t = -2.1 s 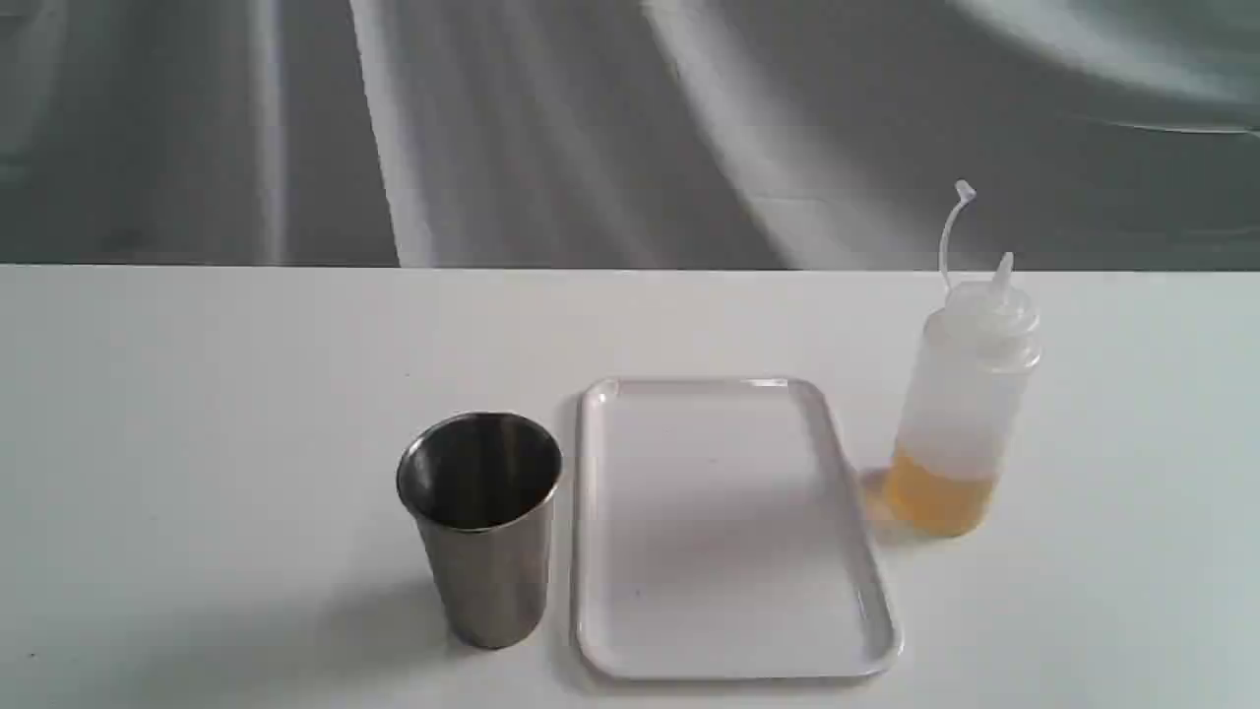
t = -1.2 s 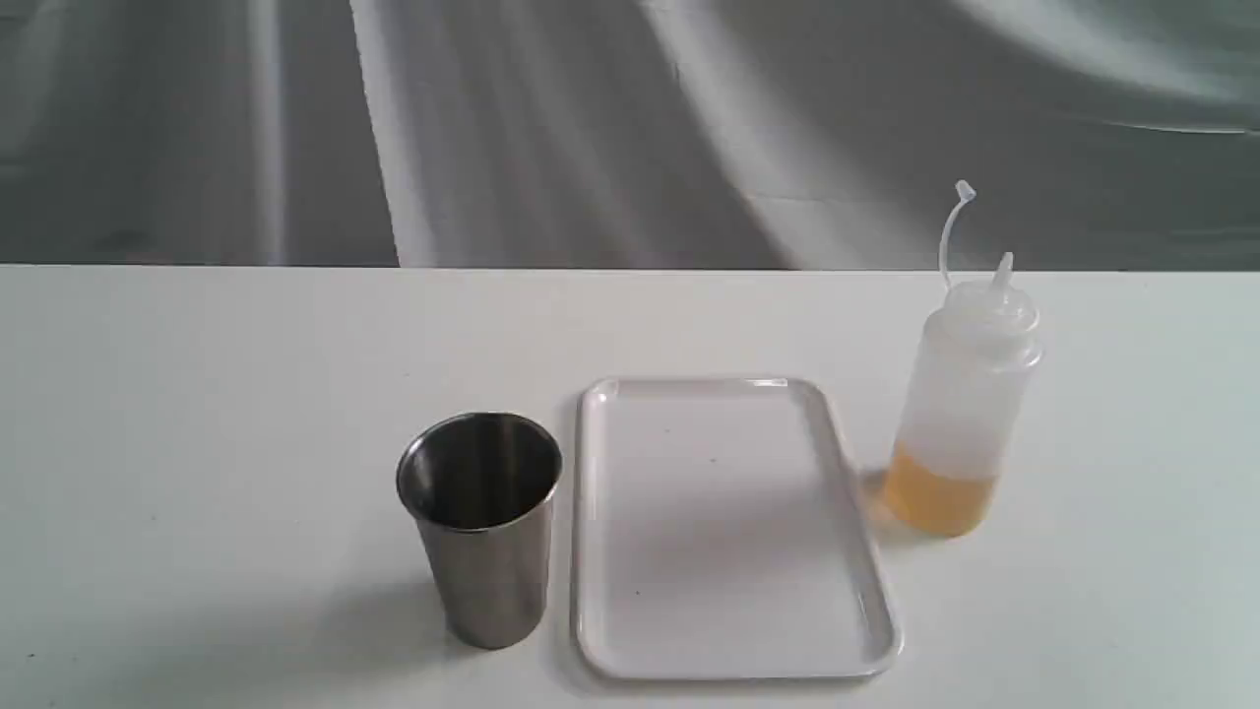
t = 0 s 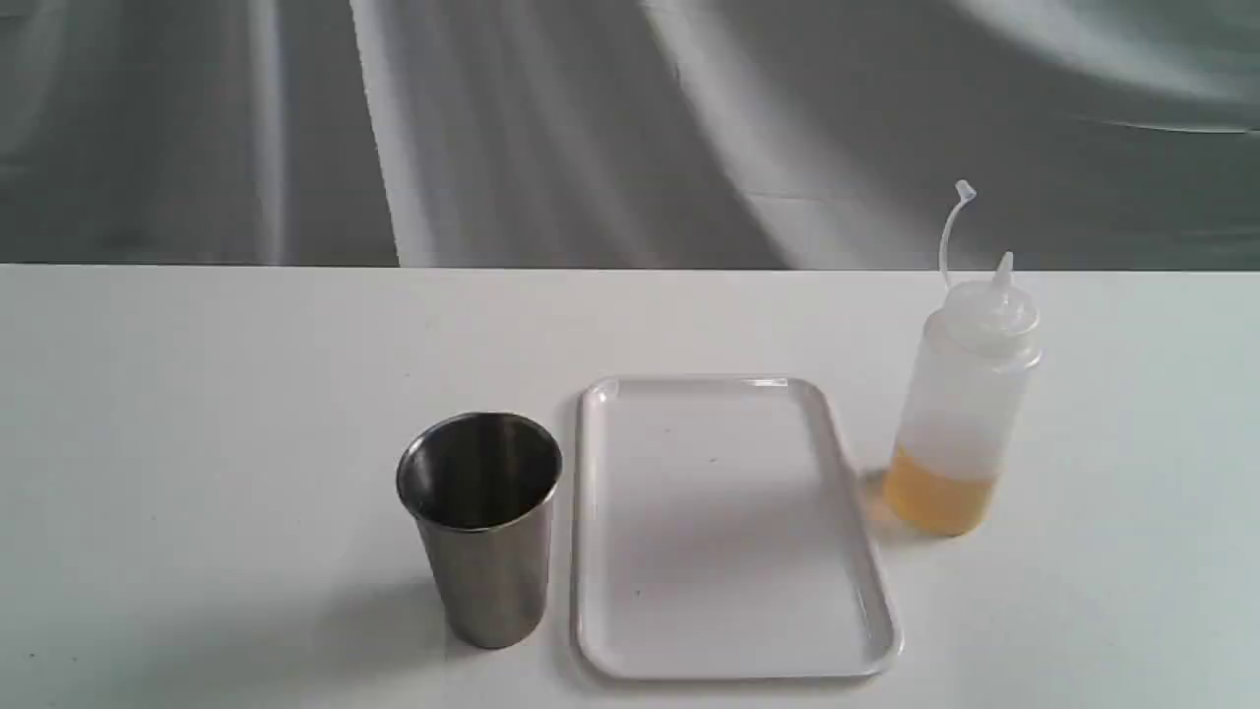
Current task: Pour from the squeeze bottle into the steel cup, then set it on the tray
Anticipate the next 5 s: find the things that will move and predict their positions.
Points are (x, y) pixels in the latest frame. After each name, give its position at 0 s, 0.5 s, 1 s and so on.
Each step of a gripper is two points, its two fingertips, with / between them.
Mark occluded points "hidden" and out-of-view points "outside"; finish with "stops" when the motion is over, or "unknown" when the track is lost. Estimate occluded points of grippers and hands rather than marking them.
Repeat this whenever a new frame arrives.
robot's right gripper: outside outside outside outside outside outside outside outside outside (1162, 33)/(1162, 33) (1133, 198)/(1207, 181)

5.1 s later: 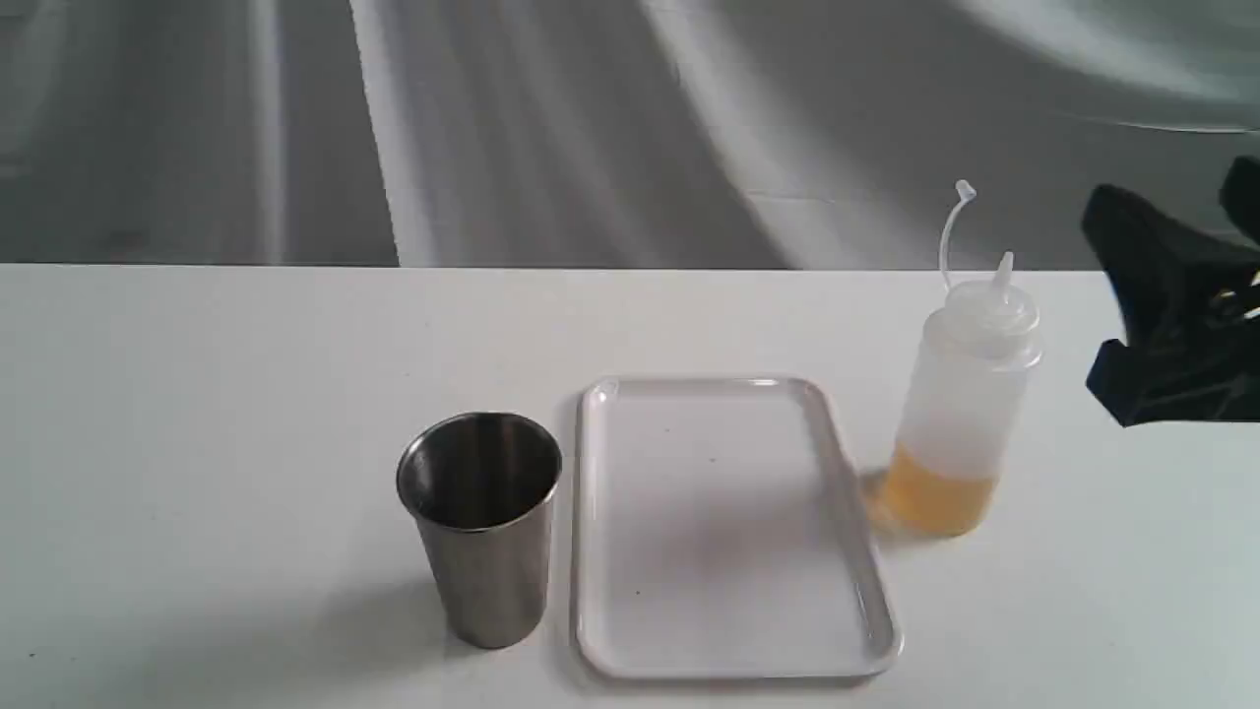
translucent squeeze bottle with amber liquid: (965, 406) (965, 406) (965, 406) (965, 406) (965, 406) (965, 406) (965, 406) (965, 406) (965, 406) (967, 404) (984, 350)
robot's right gripper: (1091, 207)/(1247, 172) (972, 296)/(1178, 241) (964, 337)/(1152, 293) (918, 371)/(1083, 315) (952, 378)/(1116, 337) (911, 358)/(1062, 314) (887, 381)/(1027, 341) (903, 394)/(1042, 362) (891, 421)/(1024, 392) (872, 408)/(997, 375) (890, 403)/(975, 380)

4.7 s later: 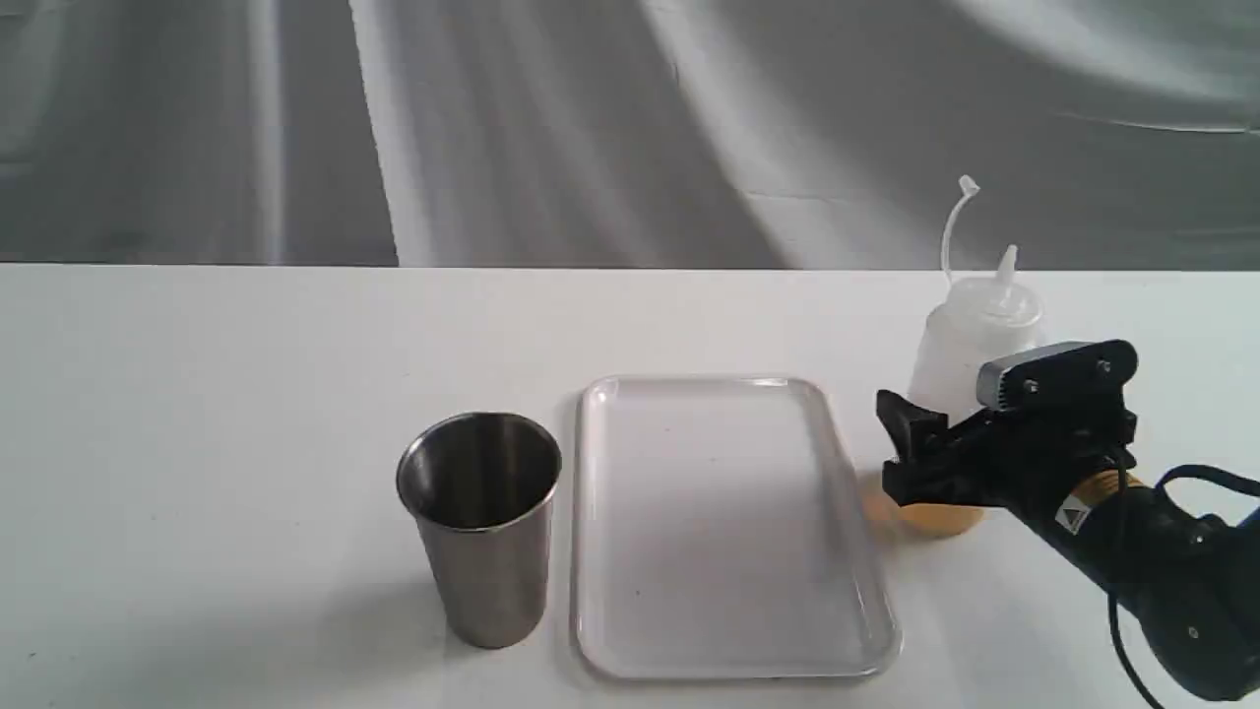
translucent squeeze bottle with amber liquid: (969, 402) (995, 315) (1043, 195) (1149, 43) (1160, 22) (1003, 95) (864, 198) (774, 302) (740, 328) (728, 344) (724, 352)
robot's right gripper: (889, 403)/(980, 379) (888, 399)/(973, 374) (948, 201)/(1052, 172) outside outside outside (799, 229)/(902, 152) (748, 356)/(825, 263) (717, 374)/(774, 270) (707, 403)/(740, 292) (713, 404)/(727, 291)

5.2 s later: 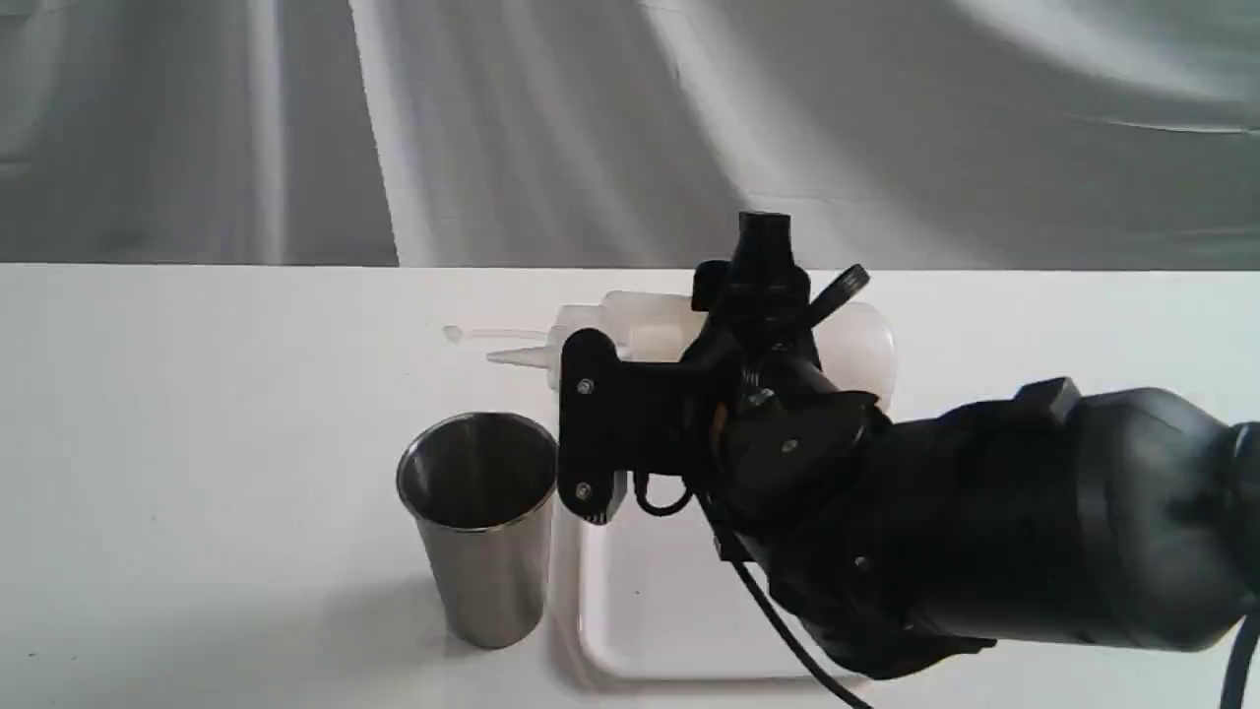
translucent squeeze bottle with amber liquid: (722, 354) (722, 354) (731, 354) (725, 341) (716, 324) (713, 318) (713, 315) (716, 315) (723, 317) (734, 325) (755, 270)
robot's right gripper: (717, 404)/(724, 289) (717, 403)/(724, 289) (725, 398)/(731, 284) (752, 398)/(741, 289) (734, 362)/(703, 258) (735, 362)/(687, 264) (738, 361)/(684, 266) (738, 361)/(684, 266) (739, 358)/(703, 255) (716, 364)/(740, 257) (730, 324)/(814, 245)

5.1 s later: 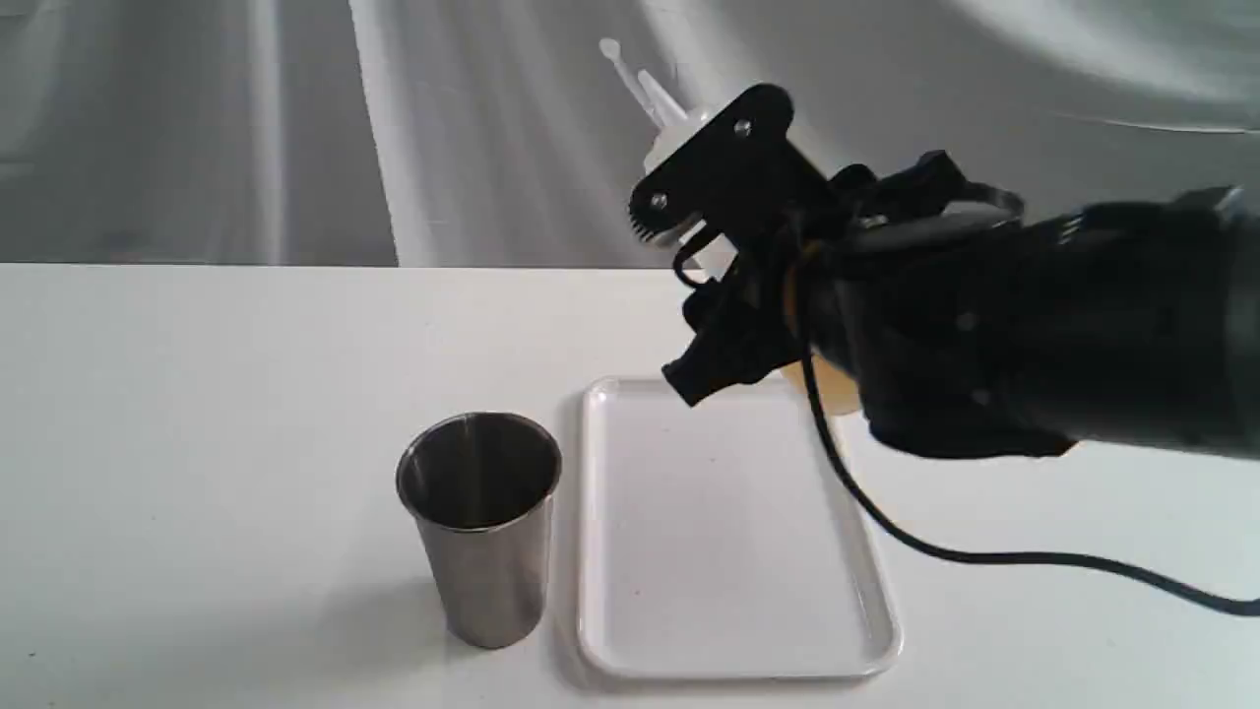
translucent squeeze bottle with amber liquid: (760, 256) (784, 200) (799, 231) (813, 262) (831, 282) (741, 339) (749, 360) (729, 388) (696, 422) (687, 435) (690, 434)
robot's right gripper: (730, 296)/(821, 220) (673, 249)/(758, 169) (678, 252)/(772, 165) (738, 293)/(838, 232) (746, 292)/(851, 272) (648, 372)/(738, 325) (680, 358)/(774, 327) (660, 433)/(746, 392) (624, 423)/(706, 378) (626, 443)/(706, 399) (625, 442)/(706, 400)

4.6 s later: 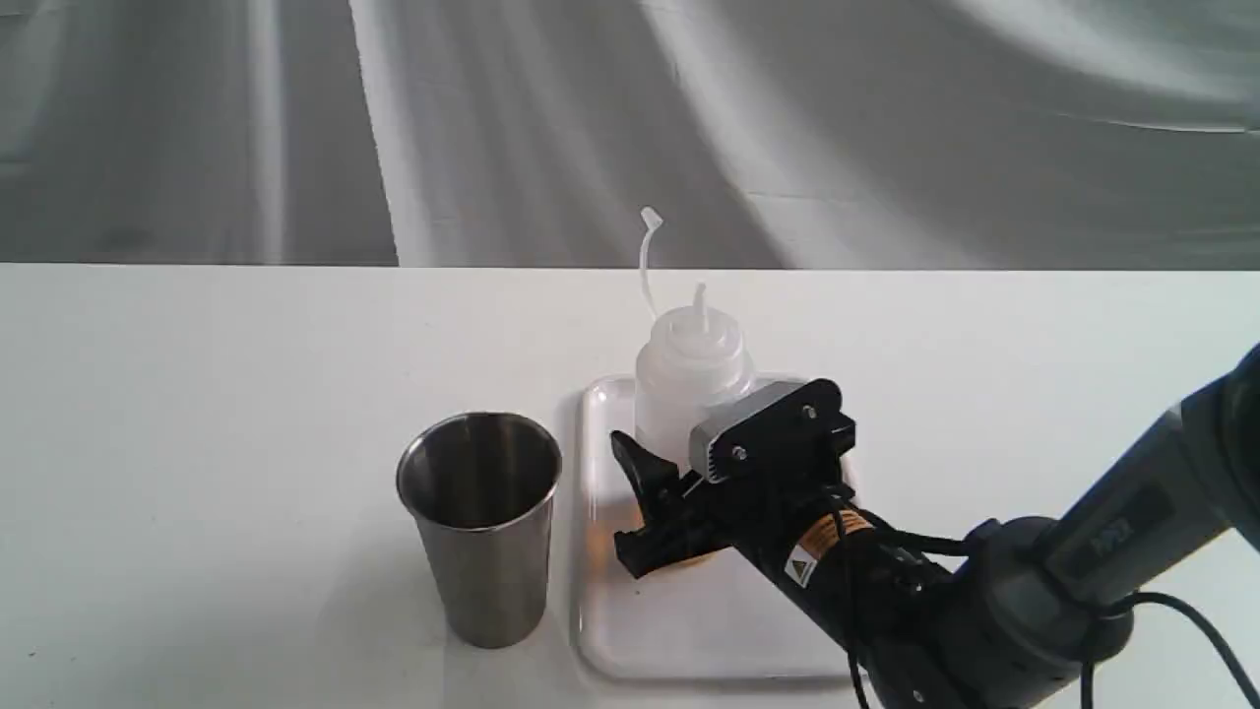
robot's right gripper: (626, 443)/(706, 399) (625, 442)/(706, 400) (625, 441)/(706, 401) (601, 447)/(725, 391) (596, 452)/(721, 393) (615, 495)/(740, 428) (654, 495)/(789, 423) (680, 413)/(833, 335) (842, 261)/(938, 220) (1015, 230)/(1015, 230) (1059, 272)/(1059, 272)

